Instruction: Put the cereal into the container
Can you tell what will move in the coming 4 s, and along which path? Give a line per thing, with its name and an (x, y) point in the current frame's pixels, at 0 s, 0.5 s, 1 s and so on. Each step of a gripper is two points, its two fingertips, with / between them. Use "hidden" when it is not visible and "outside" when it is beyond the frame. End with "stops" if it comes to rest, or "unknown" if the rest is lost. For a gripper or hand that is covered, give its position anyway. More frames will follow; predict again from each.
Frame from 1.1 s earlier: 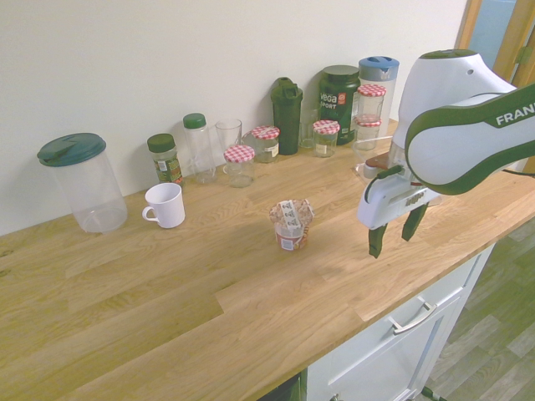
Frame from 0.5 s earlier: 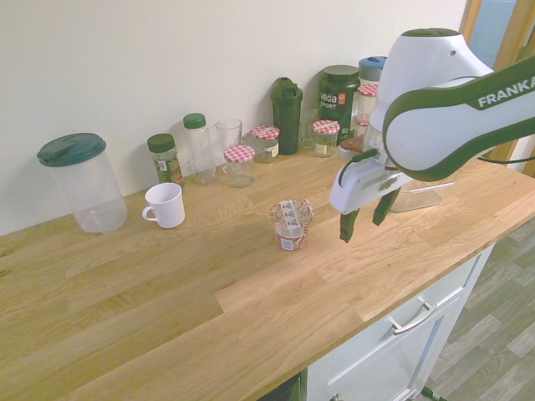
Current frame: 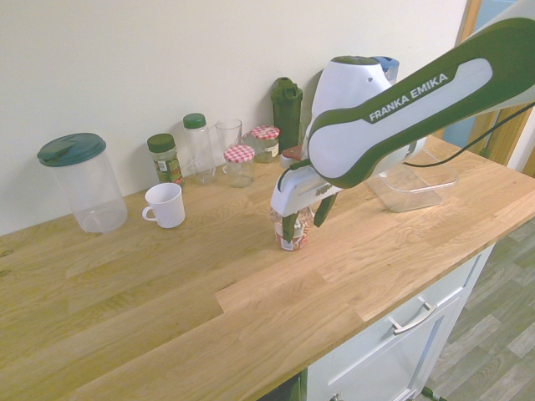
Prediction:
small red and white cereal cup: (292, 226) (288, 222) (279, 225) (274, 223) (305, 197) (355, 159) (405, 121) (409, 156) (404, 169)
robot gripper: (288, 242)/(318, 226) (278, 241)/(307, 225) (267, 251)/(293, 232) (262, 244)/(288, 225) (292, 214)/(320, 197) (341, 173)/(369, 160) (389, 132)/(419, 122) (394, 167)/(422, 157) (389, 179)/(416, 169)

